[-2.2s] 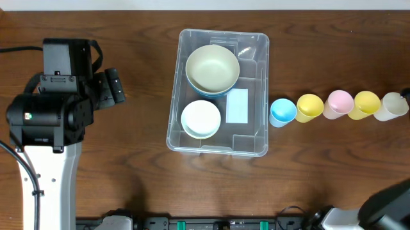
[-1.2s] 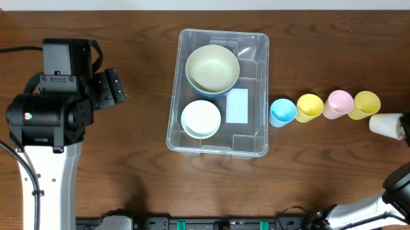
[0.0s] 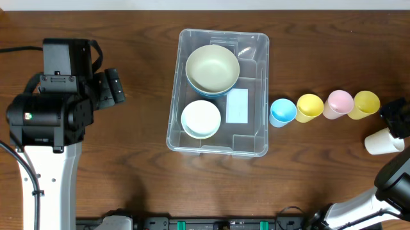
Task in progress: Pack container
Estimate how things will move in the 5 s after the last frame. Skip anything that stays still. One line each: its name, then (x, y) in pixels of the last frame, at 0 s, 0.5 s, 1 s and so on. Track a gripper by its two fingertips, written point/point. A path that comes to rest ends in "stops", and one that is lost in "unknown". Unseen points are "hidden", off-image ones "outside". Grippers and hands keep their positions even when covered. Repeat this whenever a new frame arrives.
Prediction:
white cup: (384, 142) (377, 154) (377, 141) (377, 143) (377, 145) (377, 147) (376, 147) (371, 151) (355, 123) (287, 102) (243, 103)
robot's right gripper: (384, 119)/(391, 131) (392, 116)/(399, 129) (383, 115)/(393, 131) (374, 131)/(383, 147) (379, 120)/(389, 137) (391, 131)/(401, 156) (379, 150)/(385, 172) (380, 163)/(380, 165) (366, 145)/(366, 145) (295, 98)/(295, 98) (252, 99)/(252, 99)

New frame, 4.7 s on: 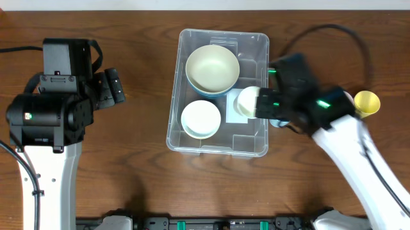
white cup: (248, 102) (240, 104) (232, 106) stops
yellow cup: (365, 105) (365, 105) (365, 105) (365, 105) (365, 105) (365, 105) (364, 107) (357, 114) (308, 110) (259, 105) (231, 103)
robot's right gripper: (264, 103)/(264, 103) (247, 99)/(247, 99) (232, 103)/(246, 105) (316, 68)/(345, 83) (381, 88)/(398, 113) (369, 106)/(383, 129) (372, 113)/(380, 124) (379, 129)/(379, 129) (328, 80)/(328, 80) (249, 105)/(249, 105) (237, 96)/(259, 100)

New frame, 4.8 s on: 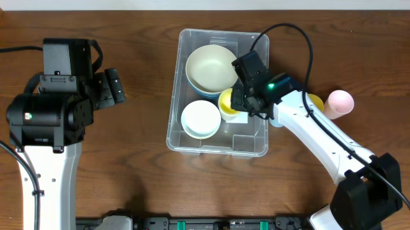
pink cup: (338, 104) (338, 104) (338, 104) (338, 108) (303, 92) (257, 92) (234, 98) stops
robot's right gripper: (238, 101)/(246, 102) (304, 76)/(328, 93) (346, 94)/(363, 116) (346, 119)/(346, 119) (339, 91)/(339, 91) (256, 101)/(256, 101) (239, 99)/(255, 103) (325, 78)/(347, 100) (322, 97)/(340, 114) (323, 108)/(332, 117) (324, 109)/(324, 110)

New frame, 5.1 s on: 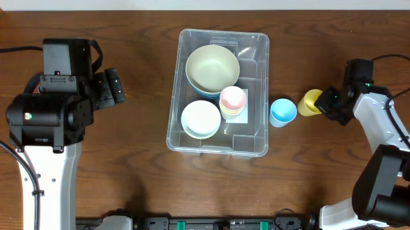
white cup: (231, 106) (231, 106) (231, 106) (231, 106) (231, 106) (231, 106) (229, 106) (222, 105) stops
yellow cup: (233, 103) (233, 103) (232, 103) (232, 103) (232, 103) (232, 103) (230, 103) (222, 102) stops
pink cup: (233, 100) (233, 100) (232, 100) (232, 101) (233, 100) (233, 100) (231, 99) (222, 100) stops
yellow cup: (312, 103) (277, 83) (245, 89) (233, 98) (233, 98) (233, 98) (232, 97) (222, 97) stops
blue cup: (283, 112) (283, 112) (283, 112) (283, 113) (283, 115) (284, 116) (277, 109) (241, 84) (228, 88) (223, 94) (223, 94)
clear plastic bin: (220, 93) (220, 93) (220, 93) (220, 93) (220, 93) (220, 93) (218, 93) (209, 92) stops
robot's right gripper: (323, 110)/(323, 110) (313, 65)/(313, 65) (248, 96)/(248, 96) (250, 89)/(272, 94) (298, 94)/(320, 107) (292, 121)/(301, 125) (299, 111)/(299, 111) (249, 87)/(249, 87) (240, 87)/(240, 87) (226, 80)/(254, 80) (236, 82)/(274, 71)

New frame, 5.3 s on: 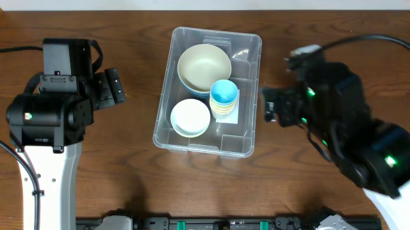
robot's left gripper: (66, 91)/(110, 82) (66, 91)/(110, 82) (66, 91)/(110, 82) (66, 91)/(110, 82) (66, 91)/(110, 82) (66, 91)/(110, 82) (64, 90)/(109, 81) (82, 109)/(122, 100) (104, 137)/(139, 132) (111, 144)/(143, 140) (110, 143)/(143, 140)
robot's right gripper: (262, 88)/(304, 80) (333, 100)/(379, 108) (316, 133)/(353, 139) (303, 147)/(336, 153) (298, 149)/(329, 155) stops

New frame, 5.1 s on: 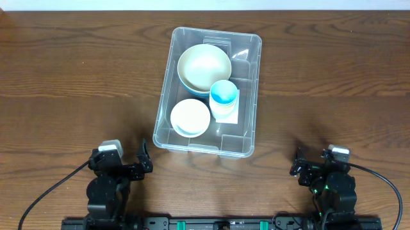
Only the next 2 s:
robot's left gripper: (110, 143)/(143, 140) (110, 144)/(143, 140) (112, 150)/(145, 147) (115, 160)/(146, 156) unknown

